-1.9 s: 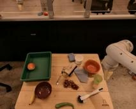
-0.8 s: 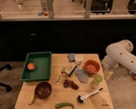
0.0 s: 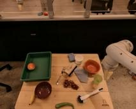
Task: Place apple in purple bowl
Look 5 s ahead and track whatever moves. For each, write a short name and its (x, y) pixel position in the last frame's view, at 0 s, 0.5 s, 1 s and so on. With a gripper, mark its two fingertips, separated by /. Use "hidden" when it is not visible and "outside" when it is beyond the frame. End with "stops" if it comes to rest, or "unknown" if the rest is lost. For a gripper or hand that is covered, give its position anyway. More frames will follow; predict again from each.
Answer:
robot's right gripper: (106, 79)/(101, 64) (106, 79)/(101, 64) (102, 81)/(96, 65) (94, 82)/(87, 67) (86, 82)/(79, 67) (78, 83)/(71, 68) (70, 82)/(63, 69) (64, 80)/(58, 67) (64, 80)/(58, 67) (64, 81)/(58, 68) (56, 80)/(50, 67)

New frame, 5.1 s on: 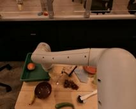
robot's right gripper: (55, 80)/(50, 67) (52, 77)/(48, 65) (43, 77)/(40, 65) (40, 76)/(37, 65) (40, 76)/(36, 65) (39, 76)/(35, 65) (39, 76)/(35, 65) (35, 76)/(31, 64) (32, 76)/(27, 64) (31, 75)/(26, 64) (31, 73)/(26, 62)

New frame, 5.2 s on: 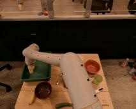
red apple: (31, 66) (31, 66) (31, 66) (31, 67) (31, 67) (31, 67) (31, 66) (30, 66) (31, 65) (33, 65) (36, 65)
robot's right gripper: (30, 73)/(26, 62) (31, 72)/(27, 61) (32, 72)/(28, 61) (32, 71)/(29, 63) (32, 68)/(31, 66) (31, 67)/(31, 66) (31, 66)/(30, 66) (30, 65)/(30, 65) (30, 65)/(29, 64) (33, 65)/(33, 64) (36, 64)/(36, 63)

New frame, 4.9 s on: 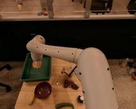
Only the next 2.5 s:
red apple: (36, 64) (37, 67) (37, 71) (38, 75) (39, 79) (42, 81)
robot's right gripper: (36, 64)/(36, 63) (36, 66)/(36, 65) (37, 70)/(36, 69) (37, 74)/(37, 74) (38, 78)/(38, 77) (41, 80)/(40, 79)

